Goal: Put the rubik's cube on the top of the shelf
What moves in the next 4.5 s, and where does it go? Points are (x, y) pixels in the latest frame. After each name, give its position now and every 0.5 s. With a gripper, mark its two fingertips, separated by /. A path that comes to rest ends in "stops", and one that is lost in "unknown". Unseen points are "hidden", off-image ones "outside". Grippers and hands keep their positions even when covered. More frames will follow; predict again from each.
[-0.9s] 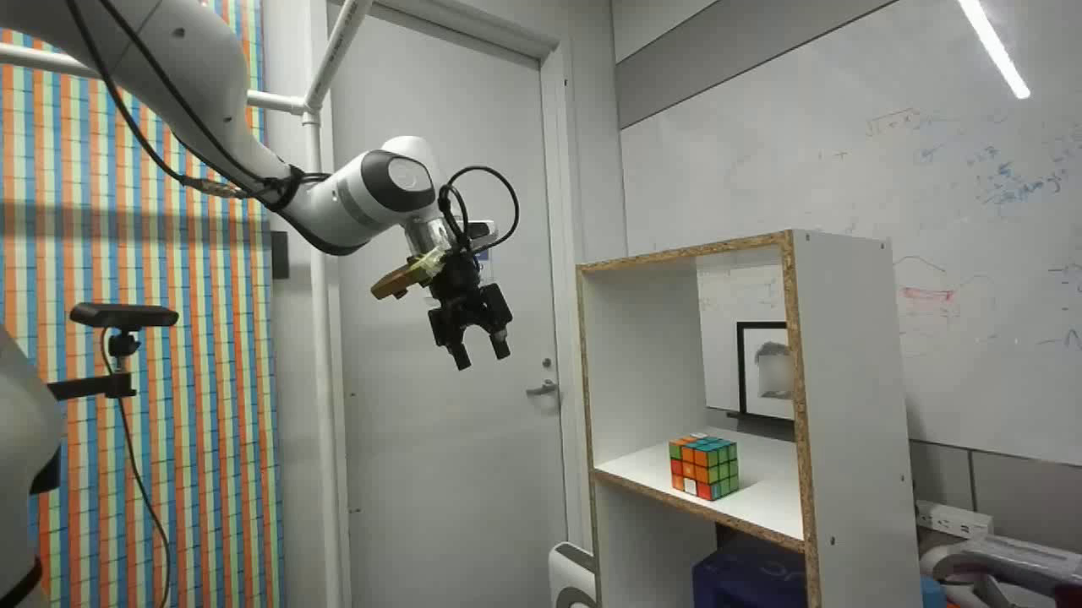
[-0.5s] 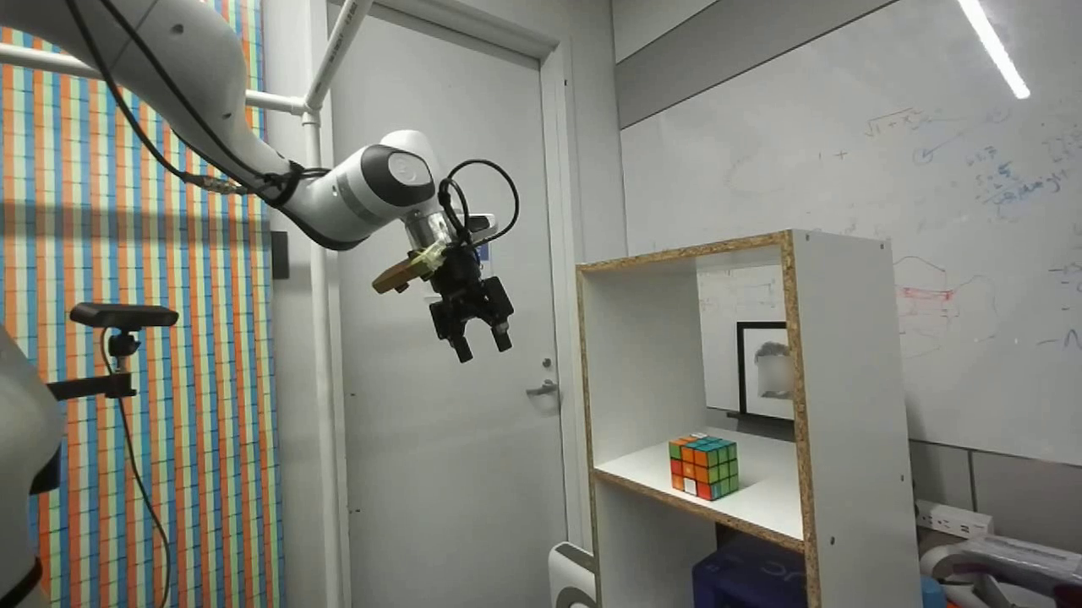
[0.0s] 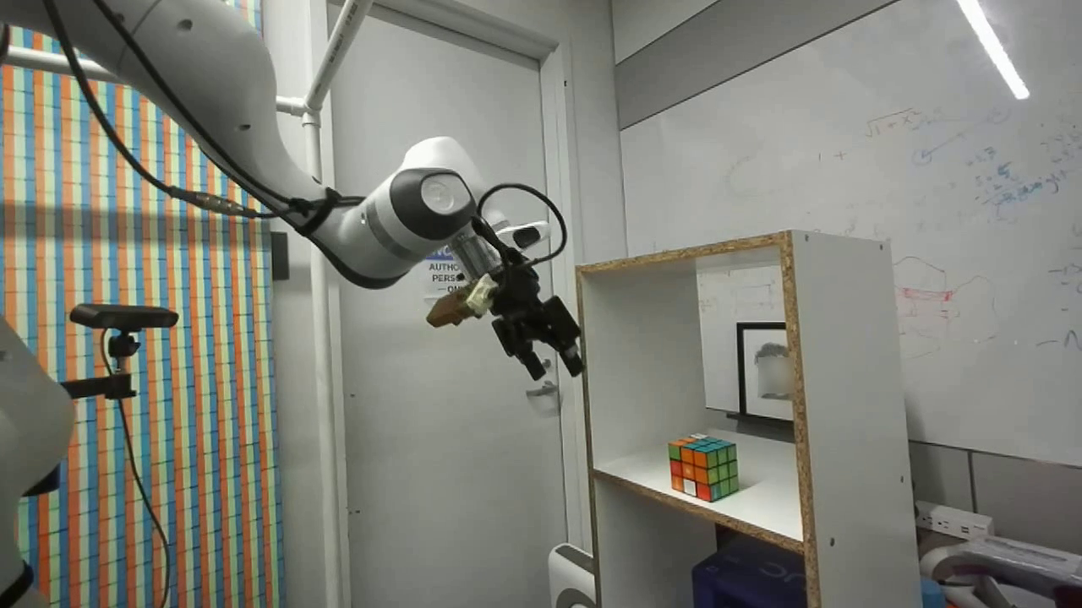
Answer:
rubik's cube: (703, 468) (703, 468) (703, 468) (703, 467) (683, 452) (632, 409) (571, 316) (605, 218) (694, 225) (708, 231)
gripper: (577, 369)/(541, 374) (664, 466)/(620, 449) (710, 483)/(662, 460) (728, 479)/(683, 459) (704, 471)/(674, 453) (651, 421)/(623, 408) (573, 343)/(551, 340) (618, 212)/(594, 220) (717, 235)/(690, 237) (697, 233)/(664, 237)

